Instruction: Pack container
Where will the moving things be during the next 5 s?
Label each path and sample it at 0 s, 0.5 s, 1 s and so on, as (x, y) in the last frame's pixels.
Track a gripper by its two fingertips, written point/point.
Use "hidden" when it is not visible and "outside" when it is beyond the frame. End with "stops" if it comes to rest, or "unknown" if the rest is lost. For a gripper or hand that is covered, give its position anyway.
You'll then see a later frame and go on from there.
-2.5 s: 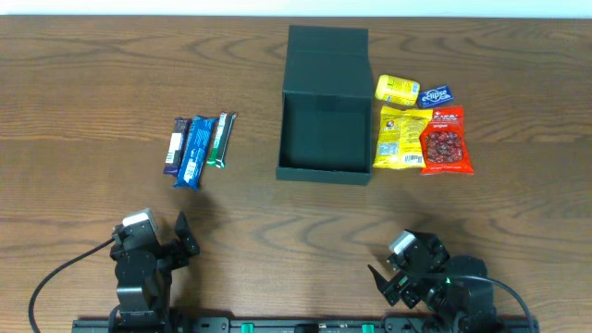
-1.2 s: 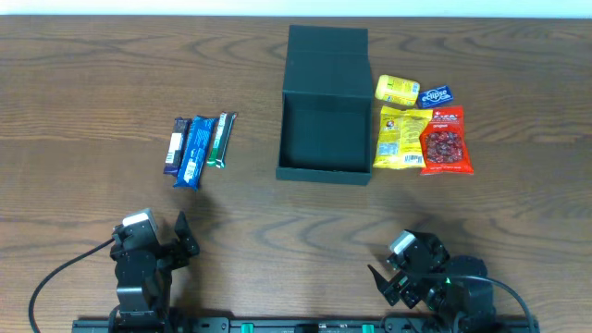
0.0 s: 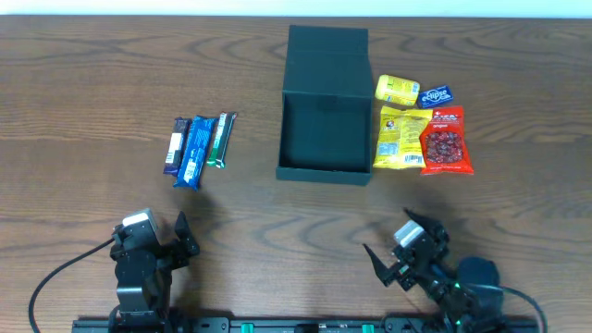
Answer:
dark green box with open lid: (326, 105) (326, 105) (326, 105) (324, 106) (317, 109) (311, 113) (307, 114) (311, 111) stops
robot's left gripper: (136, 228)/(180, 215) (136, 228)/(181, 215) (136, 227)/(180, 215) (136, 227)/(180, 215) (136, 227)/(180, 215) (136, 227)/(180, 215) (136, 227)/(180, 215) (136, 227)/(180, 215) (136, 227)/(180, 215) (160, 221)/(202, 216) (158, 190)/(206, 196)
robot's right gripper: (365, 245)/(403, 211) (366, 225)/(395, 209) (354, 188)/(392, 178) (342, 141)/(376, 134) (360, 157)/(380, 157) (366, 160)/(366, 160) (358, 164)/(358, 164) (357, 164)/(357, 164) (336, 167)/(379, 173) (340, 116)/(388, 114) (353, 118)/(403, 116)

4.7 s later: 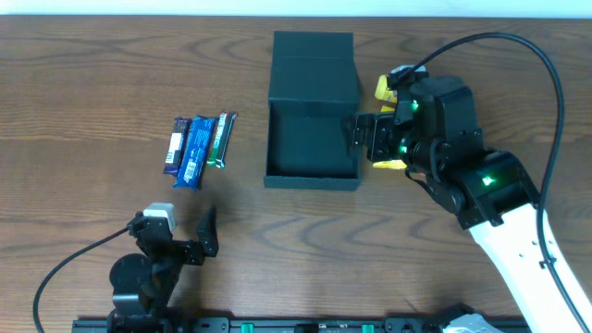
blue snack bar: (194, 153) (194, 153) (194, 153) (194, 153) (195, 153) (195, 153) (195, 153) (196, 148) (212, 117) (279, 78) (316, 114)
robot's left gripper: (169, 203)/(213, 207) (145, 172)/(194, 174) (154, 123)/(201, 132) (169, 142)/(211, 152) (173, 148)/(209, 158) (179, 148)/(205, 155) (183, 152)/(206, 157) (187, 151)/(203, 154) (193, 110)/(209, 114) (275, 82)/(286, 98) (319, 115)/(318, 133)
robot's right gripper: (344, 124)/(393, 121) (371, 92)/(423, 92) (408, 77)/(462, 81) (410, 80)/(464, 83) (410, 81)/(464, 84) (410, 81)/(464, 84) (410, 81)/(464, 84) (410, 81)/(464, 85) (410, 81)/(464, 85) (423, 80)/(479, 86) (475, 83)/(536, 97)

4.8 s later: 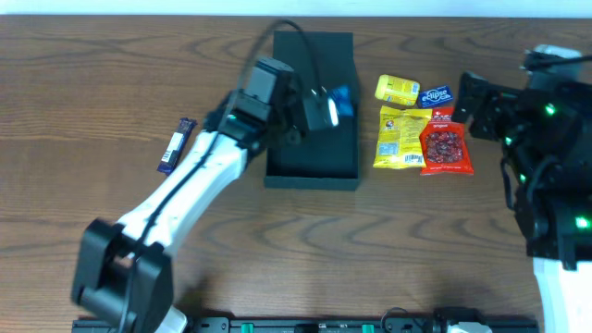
blue snack bar: (312, 107) (323, 125) (318, 125) (311, 128) stops
yellow candy bag: (401, 138) (401, 138) (401, 138) (401, 138) (401, 138) (401, 138) (401, 138) (403, 137) (395, 120) (353, 108) (290, 141)
robot's left gripper: (305, 105)/(307, 123) (319, 111)/(315, 127) (312, 112)/(310, 128) (313, 94)/(311, 134) (308, 71)/(323, 110) (235, 55)/(279, 71) (219, 81)/(263, 87) (223, 84)/(267, 90) (205, 70)/(253, 74) (185, 78)/(235, 81) (187, 86)/(237, 90)
robot's right gripper: (468, 76)/(529, 88) (477, 89)/(538, 104) (476, 93)/(537, 107) (475, 94)/(536, 109) (472, 97)/(532, 110) (430, 124)/(470, 132) (405, 141)/(437, 146) (401, 141)/(406, 142) (408, 125)/(408, 125) (338, 113)/(338, 113) (289, 143)/(289, 143)

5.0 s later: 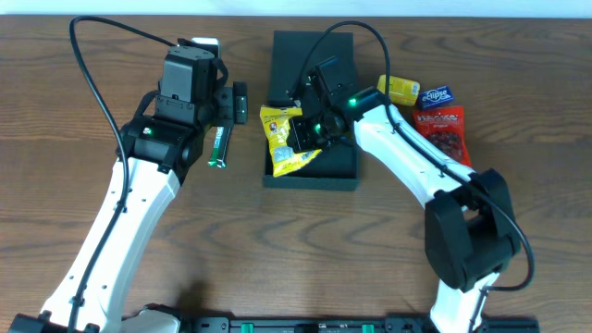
yellow candy bag: (290, 141) (290, 140) (295, 145) (292, 147) (290, 148) (290, 148) (290, 147) (292, 147) (291, 147) (286, 150) (282, 151)
robot's left gripper: (187, 86)/(237, 90) (187, 87)/(237, 90) (187, 87)/(237, 90) (187, 87)/(237, 90) (190, 89)/(239, 93) (193, 89)/(242, 94) (193, 90)/(242, 94) (193, 90)/(242, 94) (193, 90)/(242, 94) (193, 90)/(242, 94) (194, 98)/(241, 102)
robot's right gripper: (289, 143)/(289, 143) (291, 150)/(291, 150) (293, 155)/(293, 155) (290, 162)/(290, 162) (274, 154)/(312, 157) (294, 138)/(294, 138) (289, 159)/(289, 159) (303, 139)/(303, 139) (308, 141)/(308, 141) (300, 144)/(300, 144) (298, 144)/(298, 144)

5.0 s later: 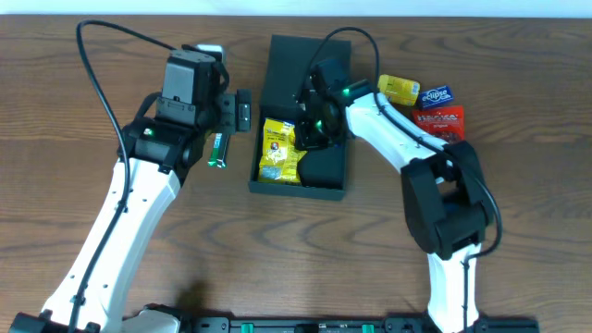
red candy bag: (444, 141) (444, 141) (444, 141) (444, 141) (444, 141) (444, 141) (444, 141) (444, 141) (444, 141) (431, 135) (400, 121)
robot's left gripper: (194, 98)/(241, 102) (240, 162)/(240, 162) (248, 174)/(249, 174) (252, 174)/(253, 174) stops
robot's right gripper: (298, 144)/(298, 144) (308, 136)/(308, 136) (313, 155)/(313, 155) (312, 154)/(312, 154) (296, 165)/(296, 165) (306, 146)/(306, 146) (416, 127)/(454, 134) (441, 142)/(485, 149) (455, 143)/(481, 160) (434, 137)/(448, 144) (432, 147)/(432, 147)

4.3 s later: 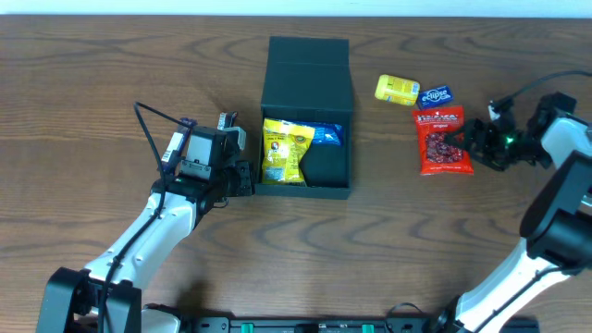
red candy bag: (444, 141) (412, 127) (381, 113) (346, 104) (306, 116) (290, 133) (287, 135) (284, 138) stops
robot's left gripper: (253, 173)/(254, 173) (253, 173)/(254, 173) (254, 172)/(254, 172) (254, 167)/(255, 167) (240, 162)/(240, 162) stops
robot's right gripper: (443, 138)/(465, 152) (434, 140)/(434, 140) (437, 130)/(437, 130) (340, 105)/(340, 105) (306, 119)/(306, 119) (293, 137)/(293, 137) (285, 141)/(293, 145) (288, 134)/(315, 149) (295, 121)/(295, 121) (285, 139)/(285, 139) (278, 131)/(278, 131)

